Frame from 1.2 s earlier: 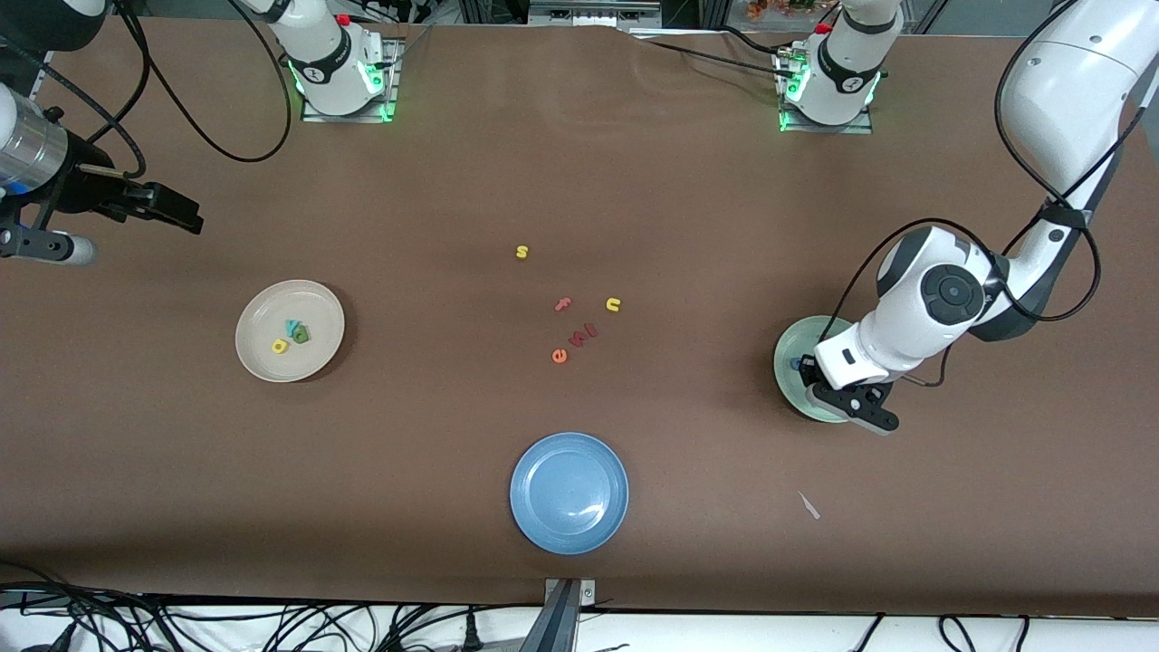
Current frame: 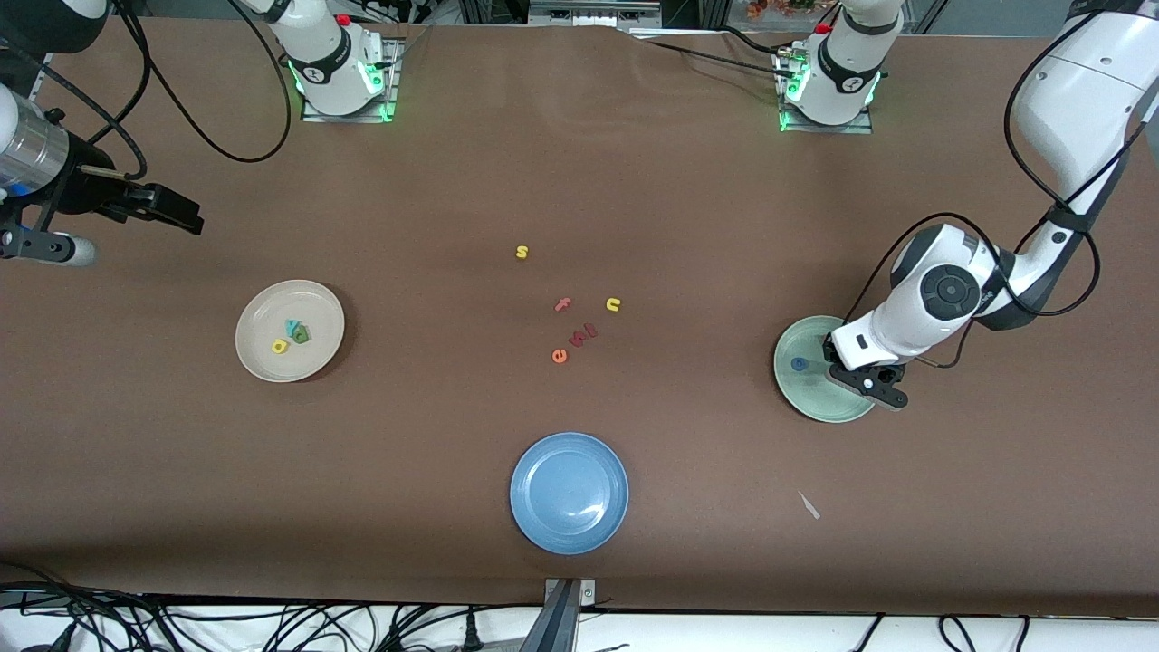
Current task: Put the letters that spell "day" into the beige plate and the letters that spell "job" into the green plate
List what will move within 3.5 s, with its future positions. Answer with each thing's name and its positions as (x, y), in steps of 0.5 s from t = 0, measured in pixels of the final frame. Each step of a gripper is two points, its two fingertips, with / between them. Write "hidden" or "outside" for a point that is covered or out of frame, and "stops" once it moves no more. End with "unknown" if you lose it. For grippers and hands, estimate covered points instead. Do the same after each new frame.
robot's left gripper: (835, 368)/(852, 376) (837, 360)/(888, 380) (870, 338)/(930, 356) (921, 300)/(989, 316) (967, 272)/(1036, 290) (959, 259)/(1027, 269) (952, 242)/(1024, 252) (972, 233)/(1043, 240)

